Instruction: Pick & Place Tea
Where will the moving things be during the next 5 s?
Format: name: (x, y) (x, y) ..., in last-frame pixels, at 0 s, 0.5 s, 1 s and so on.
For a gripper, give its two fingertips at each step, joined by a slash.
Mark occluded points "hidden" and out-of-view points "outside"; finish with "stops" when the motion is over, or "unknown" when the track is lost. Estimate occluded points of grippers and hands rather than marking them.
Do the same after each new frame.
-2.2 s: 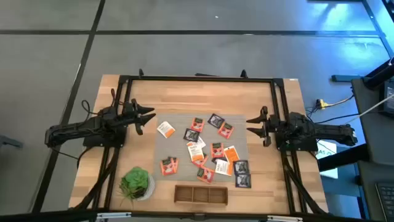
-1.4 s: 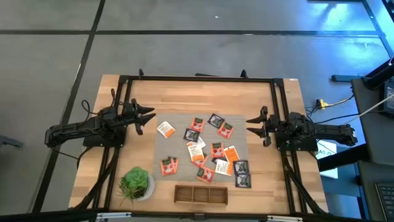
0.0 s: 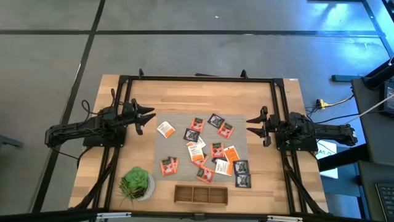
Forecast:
robot's right gripper: (247, 128)/(246, 122) (247, 128)/(246, 122) (247, 128)/(246, 122) (247, 128)/(246, 122) (250, 124)/(248, 119) (240, 144)/(239, 138) (244, 161)/(246, 157) (245, 164)/(248, 159) stops

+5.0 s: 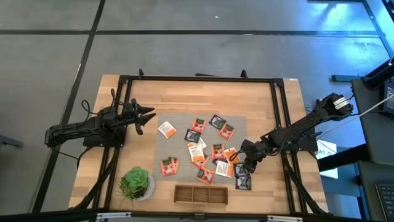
black tea packet: (242, 170) (242, 170) (242, 171) (242, 172) (242, 172) (240, 171) (237, 169) (233, 167) (228, 162) stops
robot's left gripper: (155, 109)/(156, 114) (155, 109)/(156, 114) (155, 109)/(156, 114) (155, 109)/(156, 114) (149, 100)/(150, 103) (155, 104)/(155, 107) (188, 115)/(189, 119) (219, 134)/(220, 138) (225, 148)/(226, 152) (223, 149)/(223, 153) (223, 151)/(224, 155)
robot's right gripper: (245, 166)/(247, 162) (245, 166)/(247, 162) (245, 166)/(247, 163) (246, 165)/(246, 164) (245, 164)/(245, 164) (244, 162)/(244, 162) (241, 161)/(241, 161) (236, 159)/(236, 159) (231, 154)/(231, 154) stops

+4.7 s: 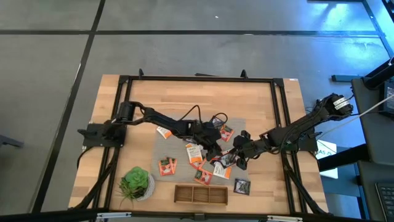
black tea packet: (227, 160) (227, 160) (227, 160) (227, 160) (227, 160) (226, 159) (223, 152) (210, 142) (210, 142) (210, 142) (213, 150)
robot's left gripper: (222, 151)/(223, 155) (223, 154)/(223, 158) (223, 154)/(224, 158) (224, 156)/(224, 160) (225, 156)/(225, 156) (225, 155)/(225, 155) (220, 148)/(220, 148) (205, 140)/(205, 140) (205, 141)/(205, 141) (205, 141)/(205, 141) (205, 142)/(204, 145)
robot's right gripper: (230, 152)/(230, 152) (229, 152)/(229, 152) (228, 152)/(228, 152) (227, 151)/(227, 151) (227, 151)/(227, 151) (227, 156)/(227, 153) (229, 145)/(230, 139) (224, 146)/(225, 139) (216, 145)/(217, 138) (214, 142)/(215, 141) (215, 143)/(215, 143)

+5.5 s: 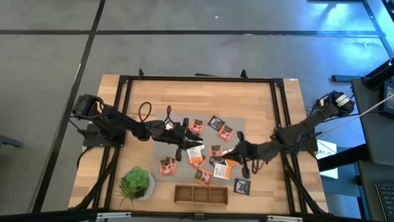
black tea packet: (217, 160) (217, 170) (218, 180) (218, 186) (219, 189) stops
robot's left gripper: (203, 140)/(203, 144) (203, 139)/(203, 143) (203, 142)/(202, 145) (203, 142)/(202, 146) (203, 142)/(202, 146) (203, 142)/(202, 146) (203, 138)/(203, 142) (204, 132)/(204, 136) (200, 133)/(200, 135) (199, 137)/(199, 137) (199, 137)/(199, 137)
robot's right gripper: (223, 159)/(223, 158) (226, 171)/(226, 171) (223, 184)/(223, 184) (223, 185)/(223, 184) (225, 188)/(224, 187) (227, 181)/(226, 177) (227, 152)/(228, 147) (218, 133)/(222, 124) (220, 135)/(225, 127) (220, 142)/(225, 135) (219, 149)/(223, 143)

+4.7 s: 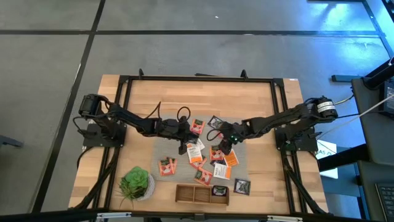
red tea packet: (216, 152) (216, 152) (216, 152) (216, 151) (216, 151) (216, 150) (217, 149) (216, 148) (215, 144) (209, 159) (203, 180)
robot's left gripper: (199, 137)/(199, 137) (199, 137)/(199, 137) (204, 146)/(204, 146) (212, 159)/(212, 159) (214, 156)/(214, 156) (214, 153)/(214, 153) (213, 152)/(213, 152) (213, 152)/(213, 152) (207, 141)/(207, 141) (196, 125)/(196, 125) (196, 124)/(196, 124)
robot's right gripper: (219, 146)/(223, 140) (219, 151)/(222, 146) (219, 146)/(222, 141) (219, 144)/(222, 140) (218, 144)/(222, 140) (218, 145)/(221, 141) (219, 145)/(221, 142) (220, 144)/(220, 143) (220, 137)/(220, 137) (211, 159)/(211, 159) (208, 183)/(208, 183)

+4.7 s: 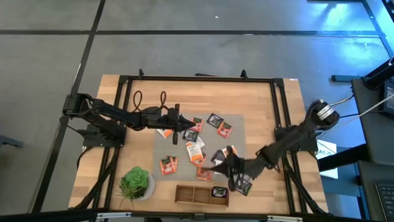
red tea packet: (206, 171) (202, 187) (203, 187) (203, 188) stops
robot's left gripper: (196, 124)/(196, 125) (196, 124)/(196, 124) (196, 124)/(196, 124) (196, 124)/(196, 124) (196, 124)/(196, 124) (193, 136)/(193, 136) (190, 137)/(190, 137) (190, 149)/(190, 149) (191, 154)/(191, 154) stops
robot's right gripper: (211, 171)/(211, 171) (207, 185)/(207, 184) (208, 185)/(208, 184) (209, 185)/(209, 184) (210, 185)/(210, 182) (210, 161)/(211, 158) (206, 152)/(206, 150) (202, 149)/(203, 146) (201, 148)/(204, 142) (200, 145)/(204, 139) (197, 147)/(201, 143)

